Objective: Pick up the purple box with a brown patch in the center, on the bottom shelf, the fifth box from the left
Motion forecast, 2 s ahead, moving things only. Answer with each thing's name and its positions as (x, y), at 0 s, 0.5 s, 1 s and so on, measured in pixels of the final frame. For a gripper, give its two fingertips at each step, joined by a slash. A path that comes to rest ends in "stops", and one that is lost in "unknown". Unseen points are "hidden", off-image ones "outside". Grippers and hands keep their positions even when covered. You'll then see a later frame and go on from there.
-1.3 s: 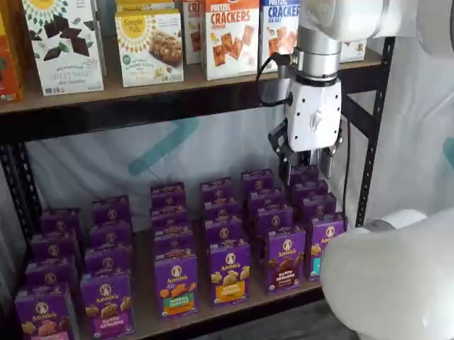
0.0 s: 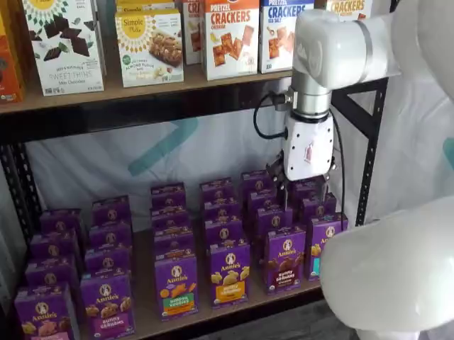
white two-finger robot gripper: (284, 210)/(323, 203) (278, 231)/(316, 222) (273, 246)/(308, 240) (272, 255)/(305, 248) (274, 255)/(304, 248)

